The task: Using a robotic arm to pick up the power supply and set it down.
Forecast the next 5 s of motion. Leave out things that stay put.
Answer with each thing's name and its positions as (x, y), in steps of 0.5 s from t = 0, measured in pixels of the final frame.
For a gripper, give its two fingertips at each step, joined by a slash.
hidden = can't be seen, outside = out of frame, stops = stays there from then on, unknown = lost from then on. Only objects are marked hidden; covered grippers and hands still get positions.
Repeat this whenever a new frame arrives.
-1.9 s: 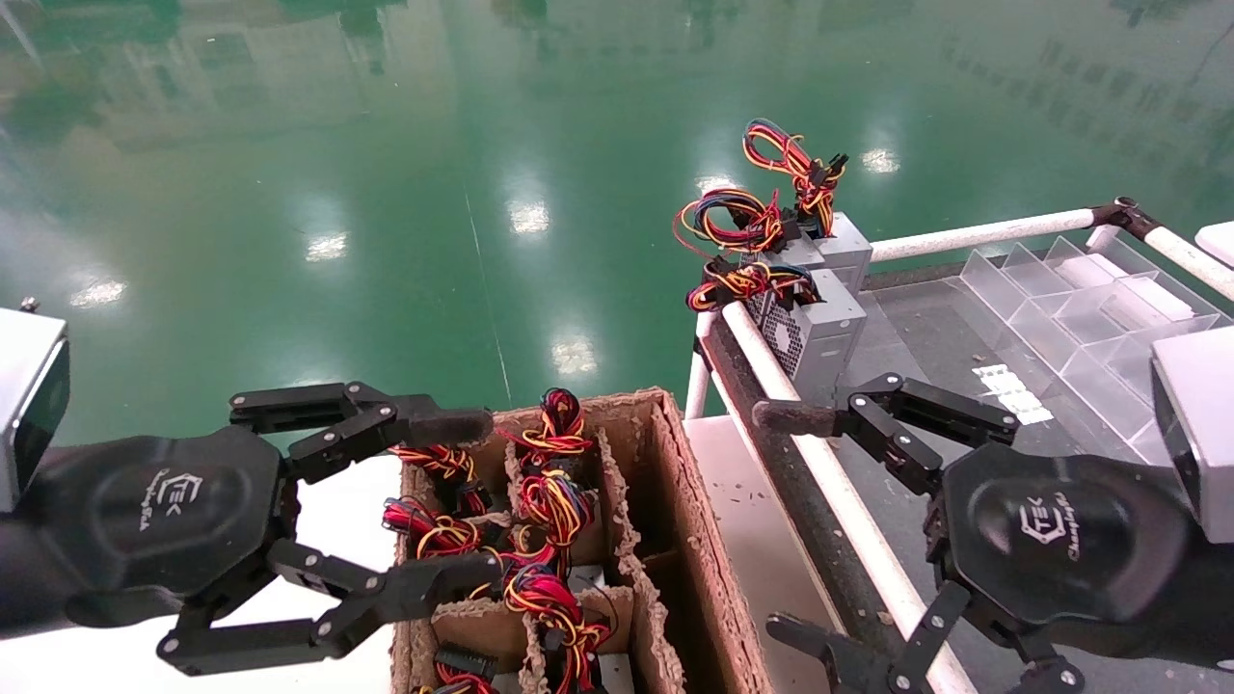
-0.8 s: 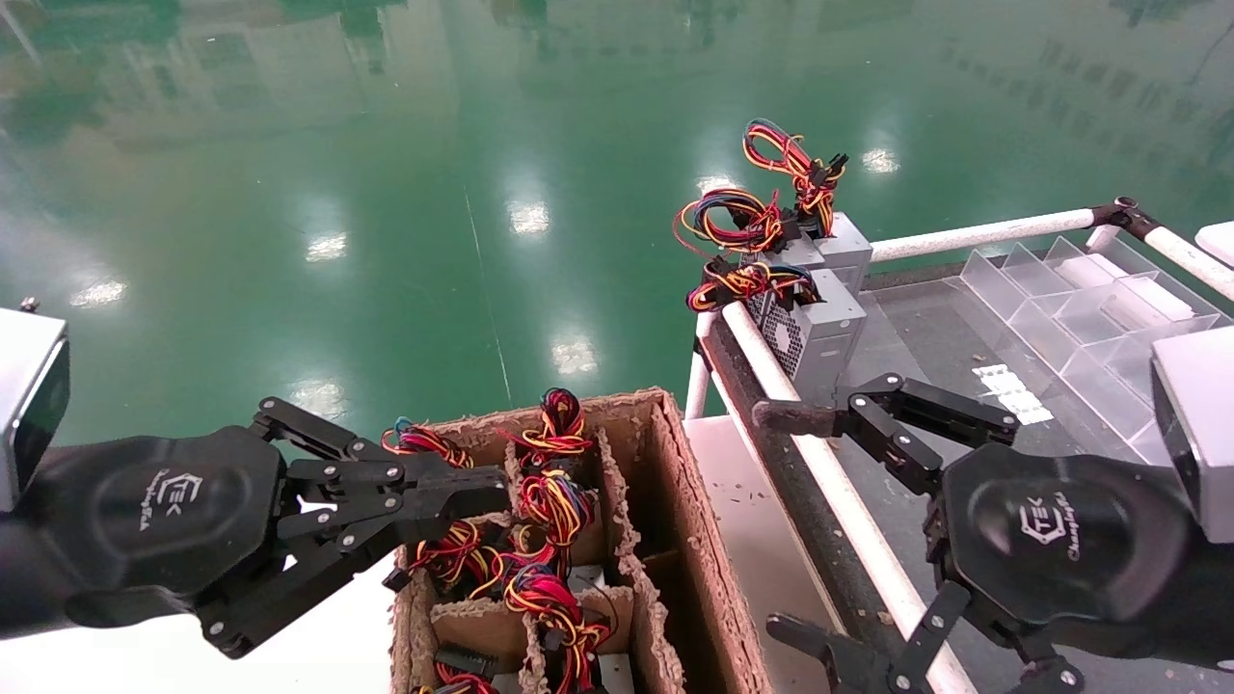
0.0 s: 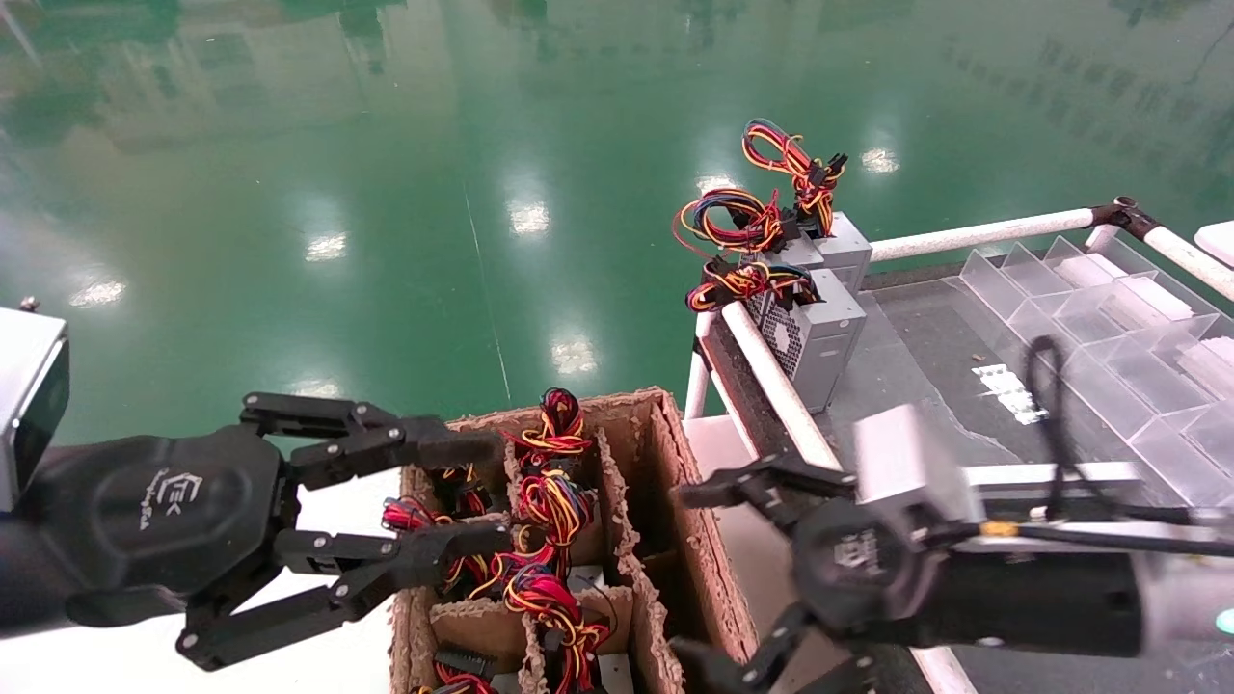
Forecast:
robot's left gripper: (506, 520)/(506, 462) (490, 569)/(490, 424) (470, 602)/(474, 404) stops
robot's right gripper: (660, 668)/(675, 530) outside/(624, 588) outside/(534, 679) outside outside outside outside outside outside outside (564, 492)/(565, 482)

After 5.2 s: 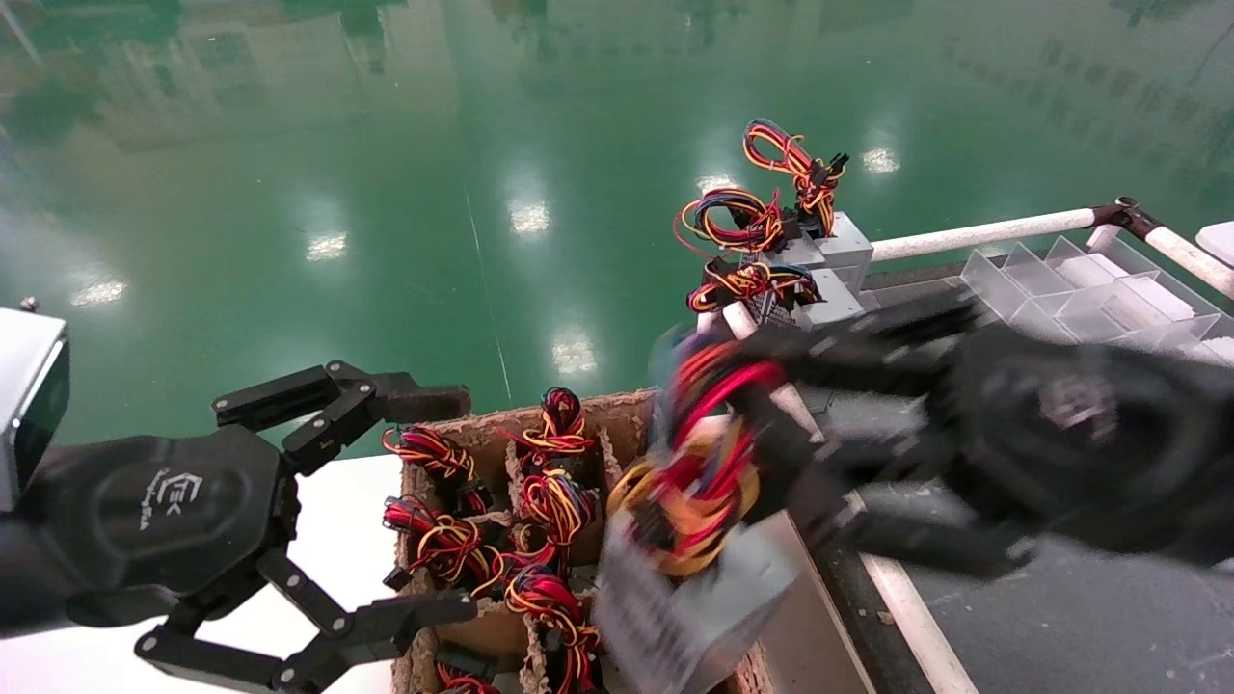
grey power supply with coloured cables: (694, 549) (896, 474) (962, 388) (975, 362) (982, 346) (1004, 322) (1045, 288) (1026, 262) (944, 247) (926, 249) (917, 249)
robot's right gripper: (697, 389)/(698, 380) (943, 275)/(945, 269) (1043, 210)/(1046, 205) (1048, 199)/(1051, 195) (1053, 184)/(1057, 180) (1146, 121)/(1150, 118) (1160, 120)/(1165, 118) (1107, 101)/(1112, 99) (1006, 106)/(1010, 104) (950, 120)/(954, 117) (964, 93)/(968, 90)

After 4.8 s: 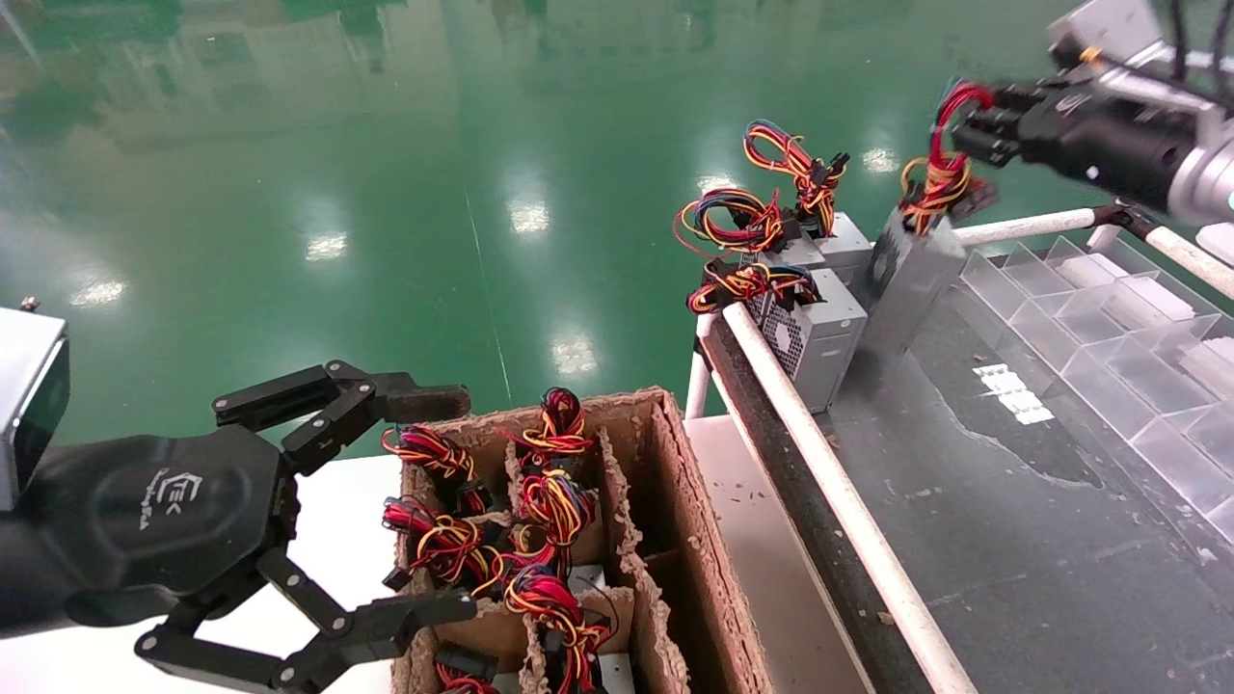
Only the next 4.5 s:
grey power supply with coloured cables: (916, 251) (918, 247) (927, 227) (928, 206) (904, 239) (889, 234) stops
robot's right gripper: (958, 104)/(962, 101) (964, 93)/(968, 90) (976, 75)/(980, 72) (977, 51)/(981, 48) (938, 95)/(941, 92) (890, 96)/(894, 93) (878, 117)/(881, 114) (888, 115)/(898, 106) outside outside

